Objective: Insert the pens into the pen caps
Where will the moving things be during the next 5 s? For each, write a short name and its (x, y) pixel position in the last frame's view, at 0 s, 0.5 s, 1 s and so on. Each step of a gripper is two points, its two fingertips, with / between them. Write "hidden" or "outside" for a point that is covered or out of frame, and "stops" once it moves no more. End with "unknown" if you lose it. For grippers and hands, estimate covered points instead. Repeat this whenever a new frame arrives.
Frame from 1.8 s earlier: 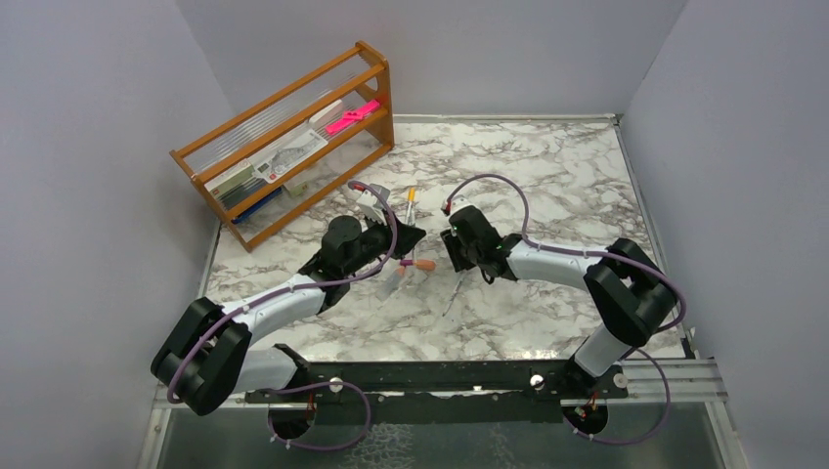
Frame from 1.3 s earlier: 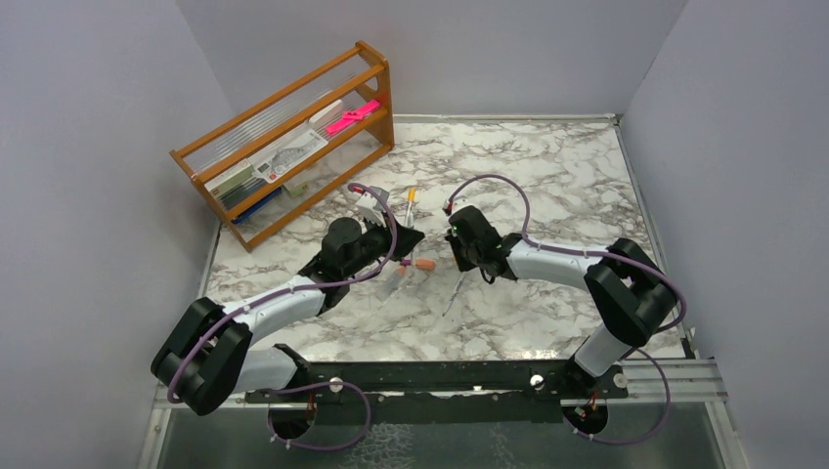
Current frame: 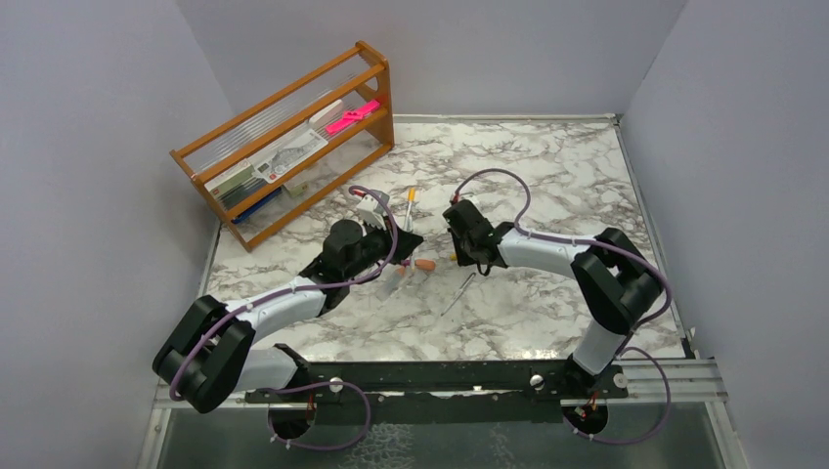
white pen with yellow end: (411, 244) (411, 245) (410, 246) (409, 247) (410, 249) (417, 255) (436, 263) stops
yellow pen cap: (452, 257) (449, 250) hidden hidden hidden hidden (438, 214) (438, 219) (439, 225) stops
robot's left gripper: (421, 237)/(422, 238) (420, 238)/(421, 239) (419, 238)/(421, 239) (417, 241)/(419, 241) (416, 240)/(418, 240) (427, 249)/(428, 250) (449, 260)/(450, 260) stops
robot's right gripper: (463, 255)/(465, 255) (456, 246)/(461, 245) (447, 242)/(463, 239) (443, 246)/(456, 244) (446, 246)/(448, 246) (443, 227)/(446, 227) (436, 206)/(439, 205) (437, 208)/(440, 208) (438, 218)/(440, 218) stops

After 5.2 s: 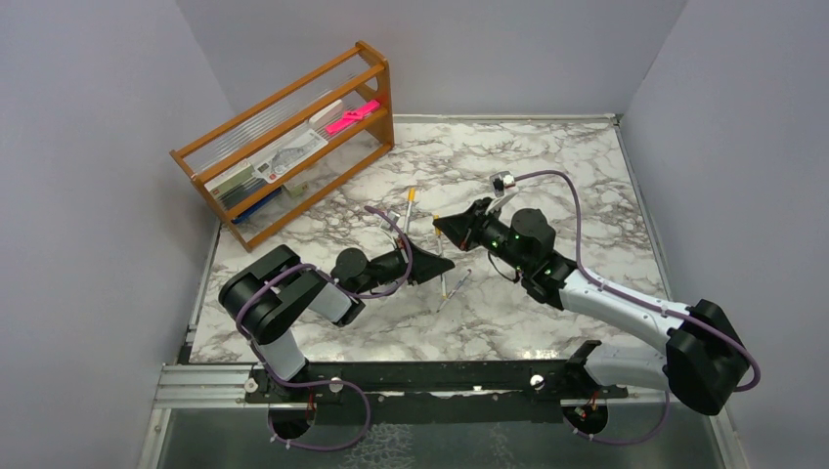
white pen with yellow end: (442, 266) (442, 266) (442, 266) (442, 264) (442, 262) (442, 262) (442, 262) (445, 262) (450, 257) (452, 255) (448, 249)
yellow pen cap: (437, 227) (435, 229) (435, 222) (436, 221) (438, 224) (438, 223) (438, 224) (442, 225) (449, 230) (453, 233) (452, 226)
robot's left gripper: (454, 262)/(454, 262) (454, 261)/(454, 262) (454, 261)/(454, 261) (454, 260)/(454, 260) (454, 259)/(454, 259) (454, 260)/(454, 260) (454, 260)/(454, 260) (456, 257)/(457, 258) (462, 251)/(462, 252) stops
robot's right gripper: (435, 221)/(438, 220) (436, 221)/(438, 220) (435, 212)/(437, 212) (435, 213)/(437, 213) (436, 216)/(439, 216) (437, 216)/(440, 215) (436, 218)/(438, 217) (440, 220)/(441, 219) (450, 223)/(452, 223) (450, 228)/(452, 227) (457, 237)/(470, 230)

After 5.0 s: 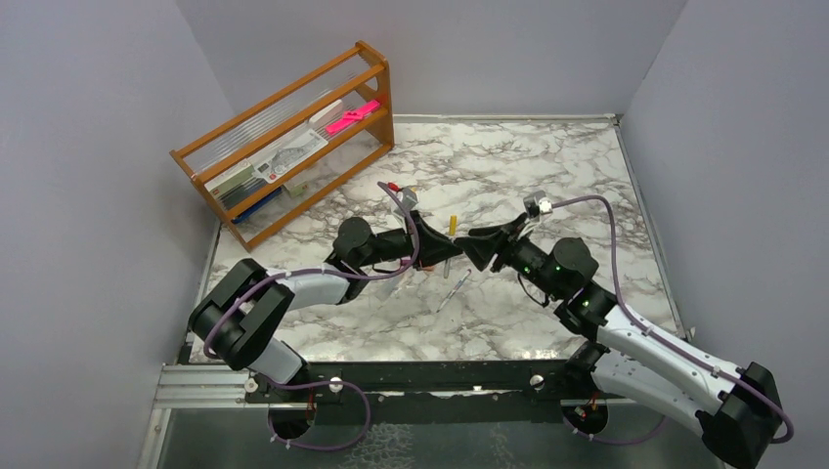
white pen with yellow end: (448, 249) (442, 253) (442, 253) (451, 249) (464, 250) (465, 247) (449, 210) (432, 193) (415, 210) (412, 214) hidden
yellow pen cap: (452, 225) (449, 231) (448, 234) (456, 229) (470, 227) (473, 224) (454, 187) (443, 165) hidden hidden (417, 194)
robot's left gripper: (462, 246)/(462, 247) (457, 249)/(458, 250) (456, 251)/(456, 252) (463, 245)/(464, 247) (476, 249)/(476, 250) (478, 247)/(478, 248) (459, 212)/(460, 213) (429, 193)/(431, 193) (418, 205)/(422, 206) (416, 203)/(421, 204) (440, 250)/(441, 250)
robot's right gripper: (457, 237)/(469, 230) (447, 225)/(464, 215) (446, 226)/(448, 225) (452, 224)/(454, 223) (463, 229)/(465, 227) (465, 229)/(467, 227) (474, 239)/(490, 236) (476, 263)/(493, 264) (477, 265)/(493, 266) (473, 272)/(493, 273) (456, 256)/(462, 255)

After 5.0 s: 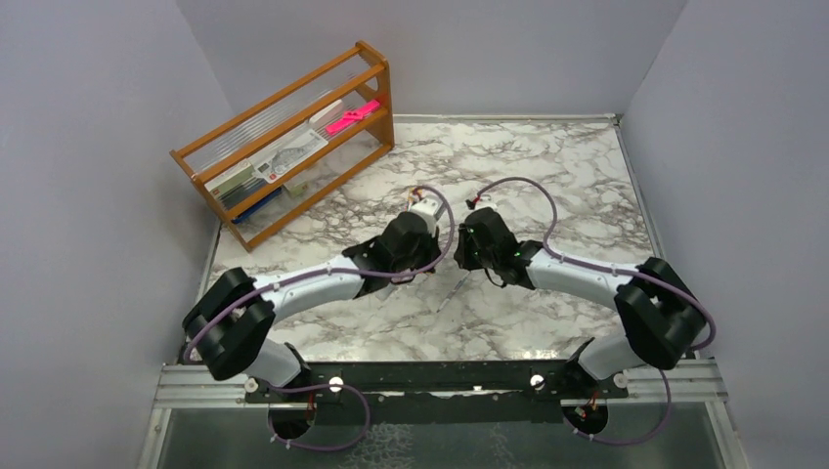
white pen with purple end: (453, 290) (453, 290) (457, 294) (462, 295) (466, 290) (468, 290) (463, 282) (456, 272) (438, 254) (435, 255) (435, 245)
robot's left gripper: (440, 252)/(440, 252) (455, 306)/(455, 306) (455, 317)/(455, 317) (452, 295)/(452, 295) (460, 284)/(460, 284) (430, 257)/(445, 260) (408, 255)/(424, 257) (417, 248)/(434, 250) (439, 243)/(448, 247) (444, 242)/(445, 242) (447, 235)/(448, 235)
robot's right gripper: (455, 255)/(461, 255) (455, 263)/(459, 263) (464, 277)/(468, 276) (471, 290)/(475, 290) (469, 292)/(478, 290) (462, 286)/(475, 284) (461, 294)/(466, 293) (457, 275)/(459, 275) (440, 258)/(441, 257) (433, 264)/(438, 260) (434, 270)/(438, 267)

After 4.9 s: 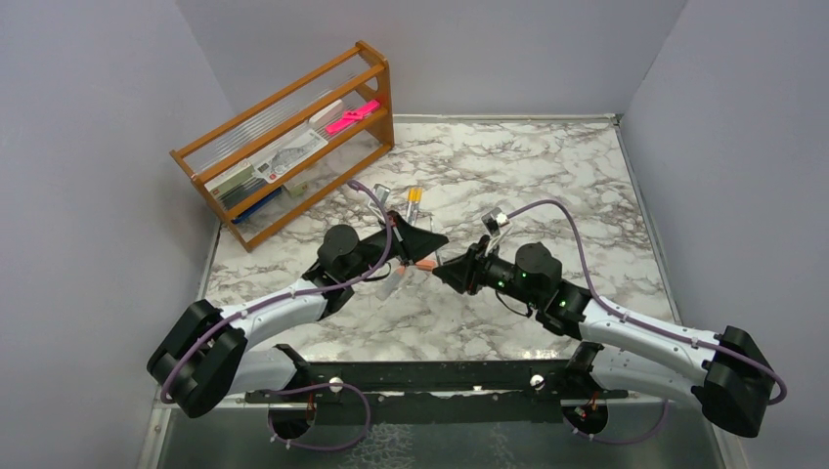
white pen with purple end: (435, 246) (436, 243) (432, 236) (402, 224) (375, 241) (370, 239) (370, 240) (370, 240) (370, 240) (373, 241) (400, 250)
purple pen cap: (408, 262) (408, 262) hidden (408, 262) (408, 262) (408, 262) (408, 262) hidden hidden hidden (407, 224)
robot's left gripper: (446, 237)/(447, 237) (444, 234)/(451, 237) (447, 242)/(450, 244) (418, 225)/(419, 226) (385, 240)/(387, 240) (382, 239)/(384, 239) (382, 240)/(384, 240) (383, 241)/(384, 240) (383, 241)/(384, 240) (383, 242)/(385, 241) (408, 246)/(409, 246)
robot's right gripper: (433, 269)/(439, 265) (435, 268)/(437, 266) (430, 261)/(431, 259) (422, 266)/(436, 257) (411, 270)/(422, 262) (402, 256)/(413, 247) (403, 257)/(414, 248) (401, 260)/(412, 250) (404, 259)/(408, 255) (398, 251)/(401, 249) (405, 231)/(407, 230)

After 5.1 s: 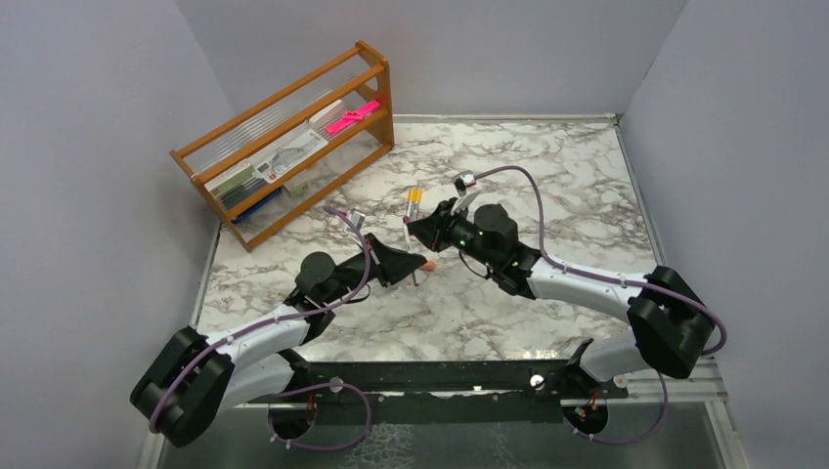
white pen with purple end: (411, 254) (416, 250) (420, 253) (421, 253) (421, 253) (424, 250) (428, 246) (429, 247) (429, 247) (430, 244) (434, 238)
purple pen cap: (407, 224) (416, 203) (413, 203) (411, 205) (412, 209) (416, 215) (424, 217) (429, 222) (430, 226) (431, 223) (438, 218)
robot's left gripper: (423, 255)/(424, 256) (432, 253)/(433, 253) (436, 256)/(437, 257) (437, 257)/(437, 258) (437, 257)/(437, 258) (439, 258)/(439, 259) (443, 249)/(444, 250) (442, 250)/(444, 252) (440, 252)/(441, 253) (440, 251)/(441, 252) (444, 240)/(446, 241)
robot's right gripper: (407, 224)/(410, 223) (417, 203)/(419, 202) (413, 204)/(415, 203) (410, 206)/(412, 205) (410, 209)/(412, 208) (416, 216)/(418, 214) (420, 219)/(422, 218) (429, 228)/(441, 216) (422, 216)/(435, 207) (425, 217)/(427, 215) (433, 212)/(435, 210)

